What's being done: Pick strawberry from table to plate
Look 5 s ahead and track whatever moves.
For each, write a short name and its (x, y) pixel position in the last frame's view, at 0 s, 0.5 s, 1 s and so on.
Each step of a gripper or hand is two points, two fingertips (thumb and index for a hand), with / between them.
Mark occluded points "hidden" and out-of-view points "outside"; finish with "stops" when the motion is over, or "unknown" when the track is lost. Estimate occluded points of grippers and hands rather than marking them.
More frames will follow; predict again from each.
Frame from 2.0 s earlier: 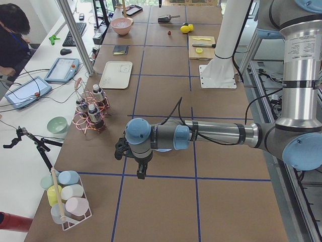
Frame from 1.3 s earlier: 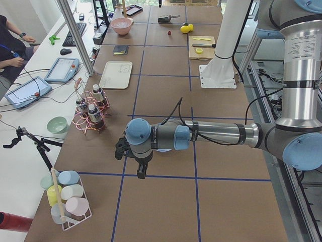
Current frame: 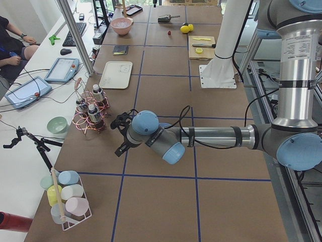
blue plate: (163, 137) (163, 137) (163, 137) (163, 137) (163, 137) (163, 137) (162, 123) (161, 106) (160, 88) (159, 72) (163, 73)
hand on the left: (19, 58)/(20, 62) (20, 59)/(22, 63) (19, 58)/(21, 62) (17, 56)/(18, 60) (12, 53)/(13, 57) (7, 50)/(8, 53) (8, 50)/(10, 53) (10, 50)/(12, 54) (8, 50)/(10, 54) stops
hand on the right: (33, 43)/(37, 43) (34, 44)/(38, 45) (34, 44)/(38, 45) (31, 46)/(34, 48) (25, 52)/(25, 55) (18, 57)/(16, 62) (17, 60)/(15, 66) (17, 62)/(15, 68) stops
robot's left gripper: (120, 152)/(133, 140) (131, 153)/(142, 140) (144, 156)/(149, 144) (147, 159)/(151, 149) (153, 156)/(156, 146) (155, 154)/(158, 147) (156, 146)/(156, 146) (153, 119)/(153, 118) (149, 92)/(149, 91) (157, 81)/(157, 80) (160, 82)/(161, 81)

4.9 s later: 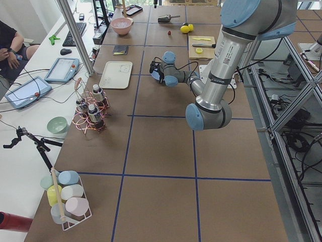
robot's left gripper: (160, 81)/(160, 81) (161, 83)/(161, 82) (158, 85)/(160, 78) (135, 92)/(141, 84) (118, 128)/(127, 116) (123, 174)/(131, 156) (137, 185)/(143, 166) (137, 183)/(143, 164) stops
robot's right gripper: (155, 11)/(155, 8) (155, 11)/(155, 8) (155, 11)/(154, 8) (154, 10)/(153, 7) (154, 11)/(152, 7) (154, 11)/(152, 8) (156, 20)/(154, 16) (164, 30)/(162, 26) (170, 35)/(168, 30) stops

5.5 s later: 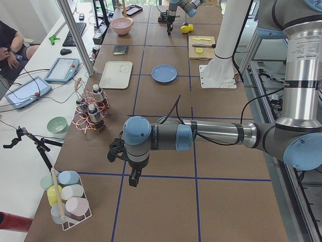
red strawberry: (169, 33) (166, 43) (163, 54) (161, 64) (163, 70) (165, 73) stops
robot's right gripper: (168, 37)/(167, 35) (159, 44)/(159, 43) (159, 56)/(159, 54) (161, 72)/(162, 69) (164, 76)/(164, 73) (164, 76)/(164, 74) (162, 76)/(163, 70) (155, 69)/(155, 61) (151, 56)/(151, 49) (147, 51)/(147, 43) (142, 43)/(142, 35)

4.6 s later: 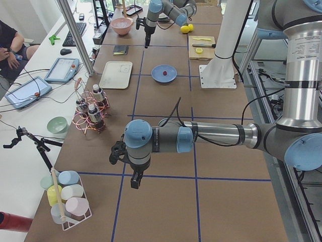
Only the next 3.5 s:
robot's right gripper: (146, 50)/(146, 42) (141, 41)/(141, 33) (138, 27)/(136, 19) (145, 10)/(143, 4) (160, 6)/(160, 1) (165, 6)/(164, 1) stops

